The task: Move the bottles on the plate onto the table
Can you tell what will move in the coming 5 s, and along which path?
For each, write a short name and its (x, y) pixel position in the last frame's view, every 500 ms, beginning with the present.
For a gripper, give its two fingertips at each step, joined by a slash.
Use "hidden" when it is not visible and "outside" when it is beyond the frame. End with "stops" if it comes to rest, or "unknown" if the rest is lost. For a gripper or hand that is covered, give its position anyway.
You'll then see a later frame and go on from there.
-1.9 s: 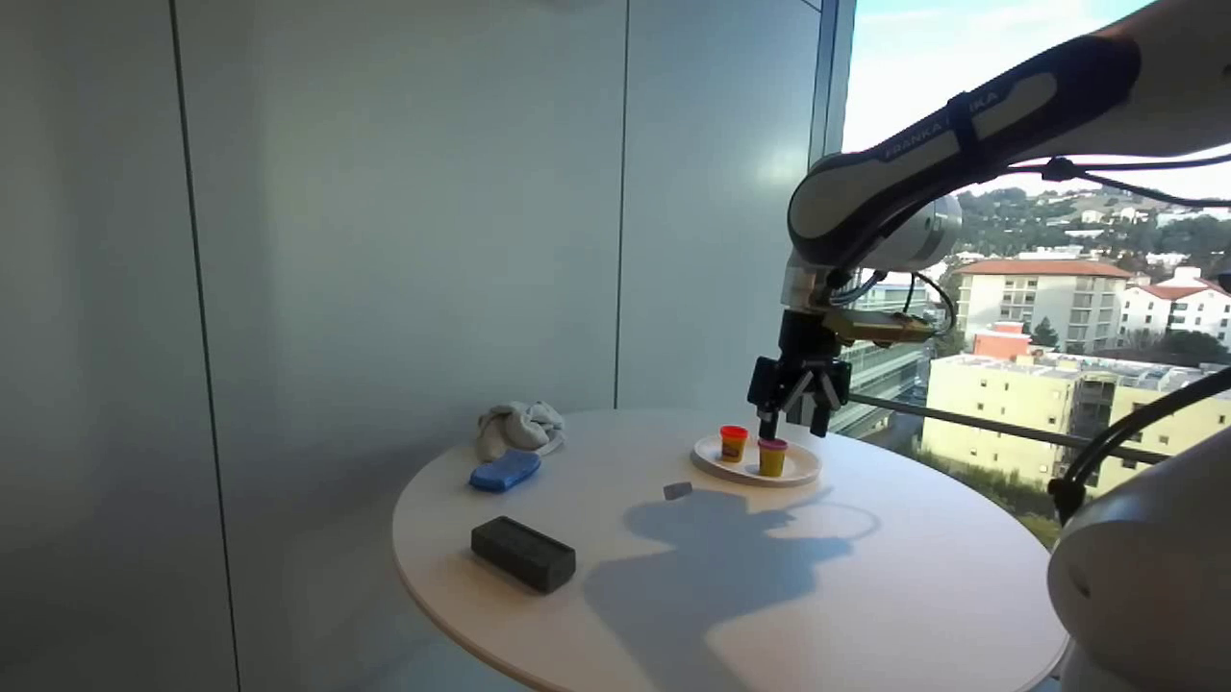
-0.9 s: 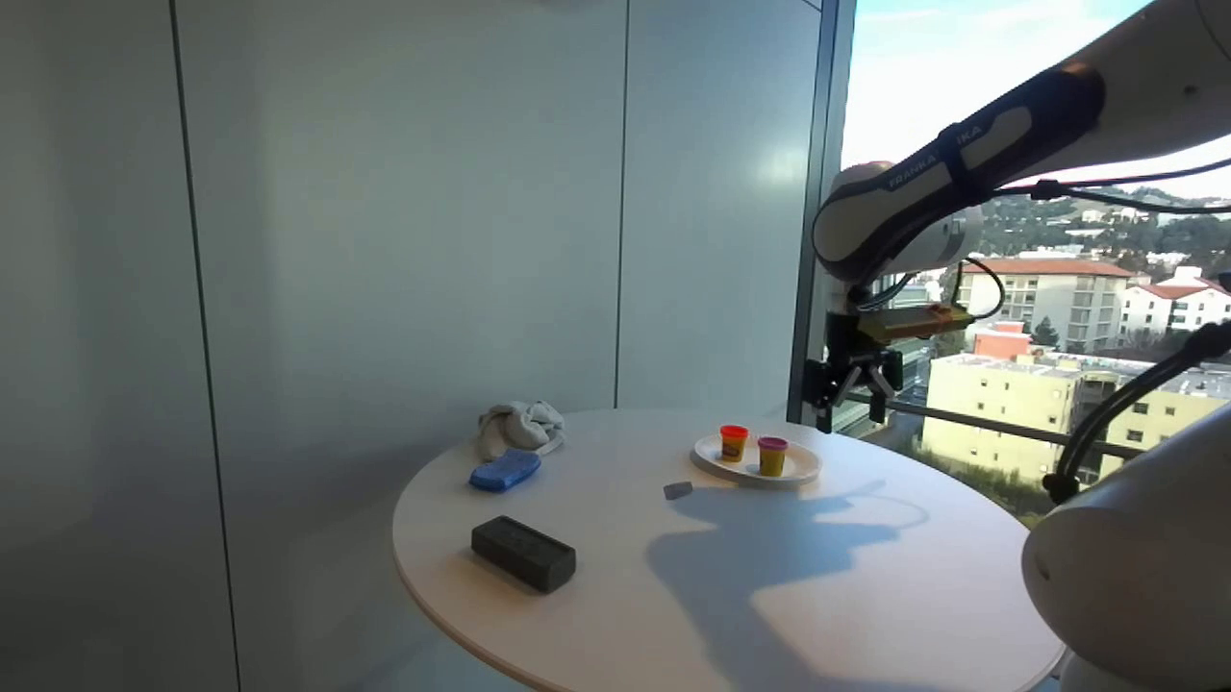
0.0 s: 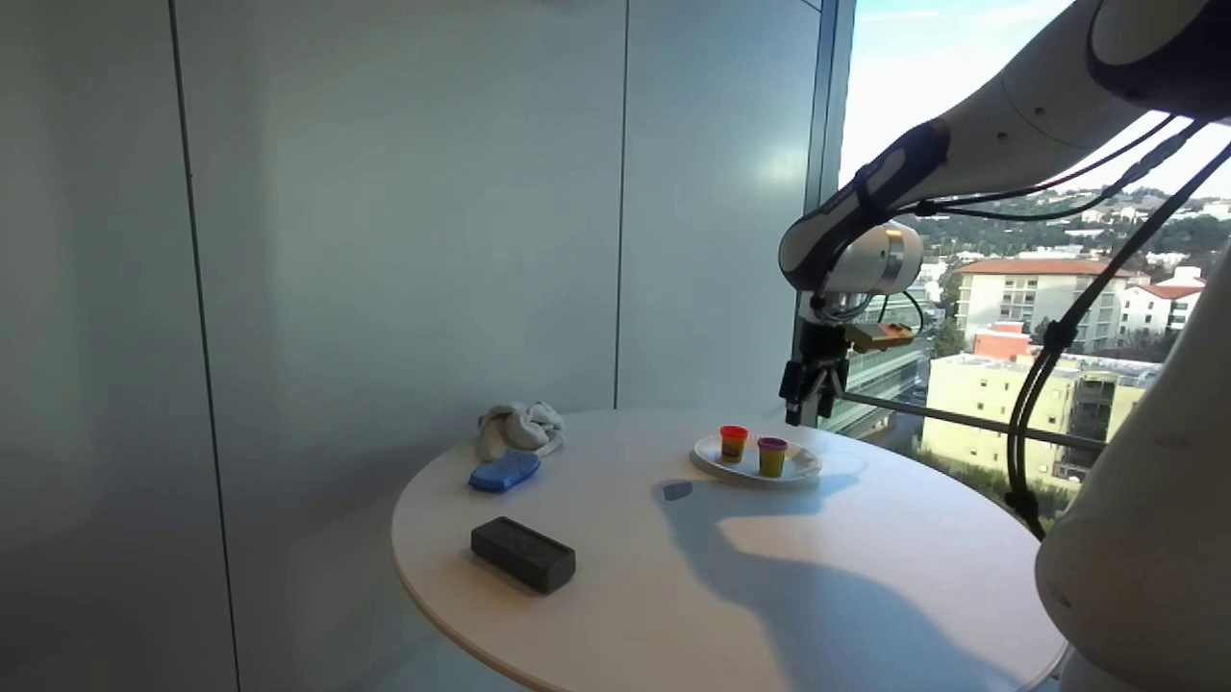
yellow tub with purple lid: (771, 457) (771, 457) (771, 457) (771, 457) (774, 456) (788, 432) (789, 375) (743, 372) (701, 396) (667, 424) (648, 444)
gripper: (823, 416)/(795, 425) (808, 423)/(787, 435) (777, 430)/(760, 440) (777, 450)/(761, 461) (777, 459)/(768, 466) (791, 443)/(783, 450) (794, 380)/(787, 387) (744, 369)/(740, 378) (688, 406)/(687, 417) (663, 426)/(662, 436) (644, 457)/(644, 467)

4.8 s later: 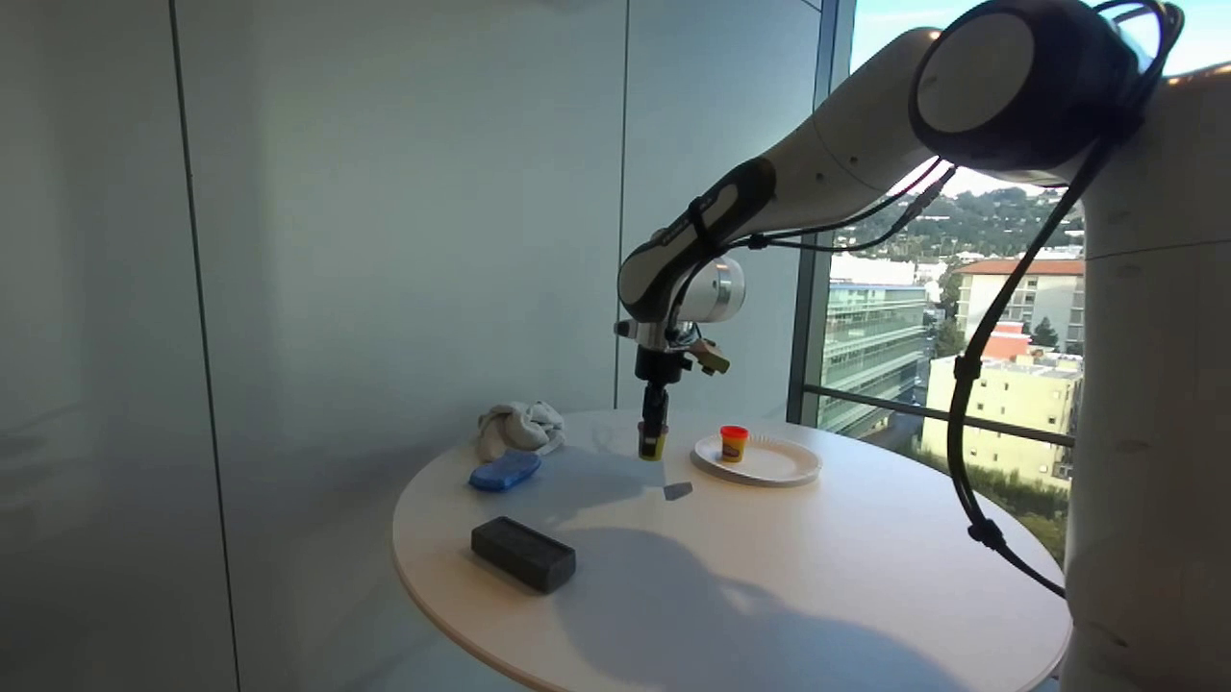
yellow tub with red lid: (733, 442) (733, 442) (733, 442) (733, 442) (733, 442) (733, 442) (733, 442) (733, 442) (733, 442) (732, 431) (729, 406)
gripper: (649, 444)/(649, 454) (634, 459)/(634, 473) (642, 420)/(640, 446) (712, 346)/(701, 366) (769, 367)/(752, 379) (749, 410)/(731, 424) (760, 419)/(741, 434) (751, 421)/(731, 434) (741, 433)/(723, 444) (734, 445)/(725, 451) (735, 427)/(726, 434)

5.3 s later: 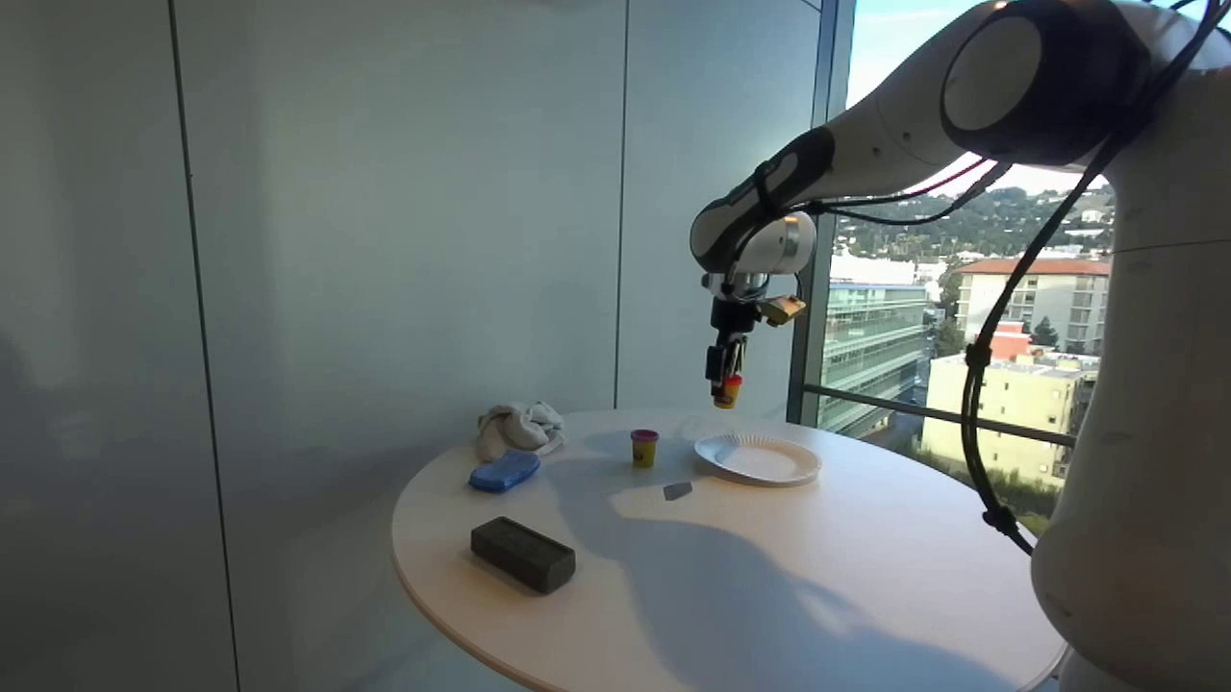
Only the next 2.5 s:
yellow tub with red lid: (727, 390) (686, 396) (659, 417) (654, 454) (652, 468) (652, 469)
gripper: (727, 393)/(719, 399) (676, 380)/(673, 387) (652, 417)/(652, 424) (650, 457)/(649, 465) (650, 460)/(648, 472) (657, 434)/(651, 449)

